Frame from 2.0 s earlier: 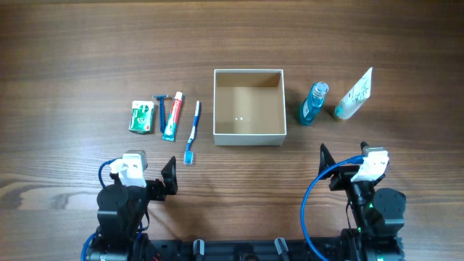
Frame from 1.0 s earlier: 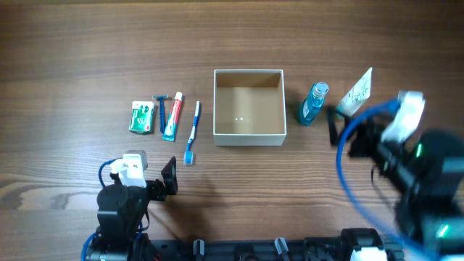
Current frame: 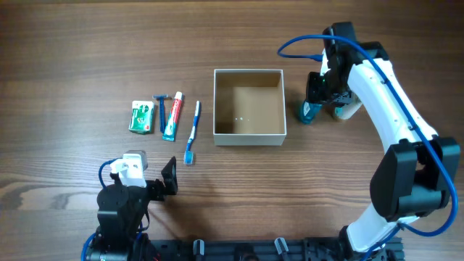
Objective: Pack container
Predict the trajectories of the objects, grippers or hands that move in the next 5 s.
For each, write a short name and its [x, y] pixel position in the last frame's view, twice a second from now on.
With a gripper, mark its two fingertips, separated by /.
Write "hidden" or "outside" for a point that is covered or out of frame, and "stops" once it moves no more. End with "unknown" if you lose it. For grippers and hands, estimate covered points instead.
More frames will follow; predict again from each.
blue mouthwash bottle: [312, 104] [283, 88] [277, 88] [272, 86] stops
white lotion tube: [355, 96] [355, 96] [355, 96] [355, 96] [353, 97] [332, 100] [285, 105] [277, 106] stops
robot's left gripper: [139, 157]/[173, 159] [139, 157]/[173, 159] [139, 157]/[173, 159] [139, 157]/[173, 159] [139, 157]/[173, 159] [139, 157]/[173, 159] [139, 157]/[173, 159] [139, 157]/[173, 159] [138, 156]/[173, 157] [132, 145]/[167, 141] [125, 114]/[160, 106]
robot's right gripper: [311, 102]/[324, 103] [285, 95]/[299, 92] [274, 88]/[286, 87] [286, 70]/[320, 67] [350, 91]/[364, 95] [345, 86]/[348, 87] [276, 104]/[279, 103] [272, 99]/[299, 93] [369, 72]/[409, 90] [354, 73]/[392, 91] [354, 73]/[391, 90]

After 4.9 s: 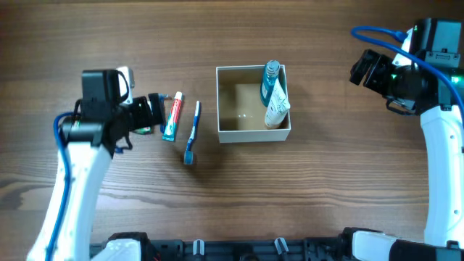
green soap packet: [141, 117] [141, 117] [143, 115] [167, 104] [239, 87] [238, 92] [238, 97] stops
blue razor: [162, 112] [162, 112] [162, 112] [162, 112] [162, 112] [162, 112] [162, 112] [160, 104] [240, 97] [236, 114] [236, 114]
robot's left gripper: [123, 113]/[160, 106] [121, 115]/[154, 109] [132, 115]/[149, 114] [159, 89]/[172, 90] [232, 87]/[250, 91] [147, 97]/[175, 92] [155, 114]/[165, 112] [160, 108]/[160, 108] [242, 95]/[245, 96] [175, 83]/[200, 82] [164, 108]/[183, 107]

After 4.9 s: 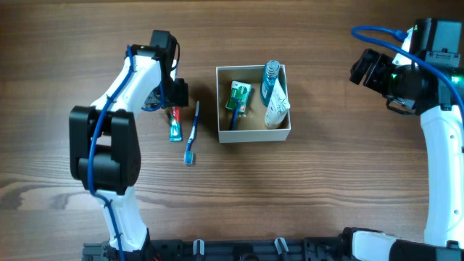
red and teal toothpaste tube: [175, 117] [202, 109] [229, 102] [241, 118] [243, 124] stops
blue and white toothbrush: [193, 133] [193, 133] [193, 133] [193, 133] [193, 133] [193, 133] [194, 109] [230, 104] [239, 104] stops
robot's left gripper: [161, 106]/[183, 105] [177, 114]/[179, 114] [233, 75]/[236, 76] [183, 84]/[207, 86] [178, 125]/[194, 127] [189, 131]/[196, 132] [187, 117]/[187, 117] [232, 92]/[236, 92] [170, 83]/[211, 81] [144, 84]/[188, 79] [128, 149]/[164, 144]

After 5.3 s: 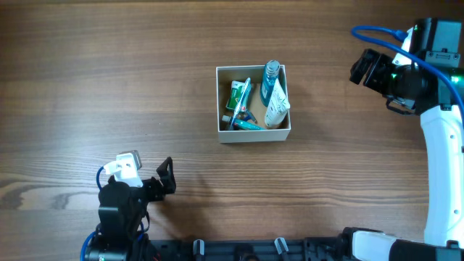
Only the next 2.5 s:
robot's right gripper: [354, 72]/[391, 89] [354, 72]/[391, 90] [356, 65]/[396, 79] [327, 153]/[366, 149] [317, 161]/[353, 157] [317, 161]/[353, 157]

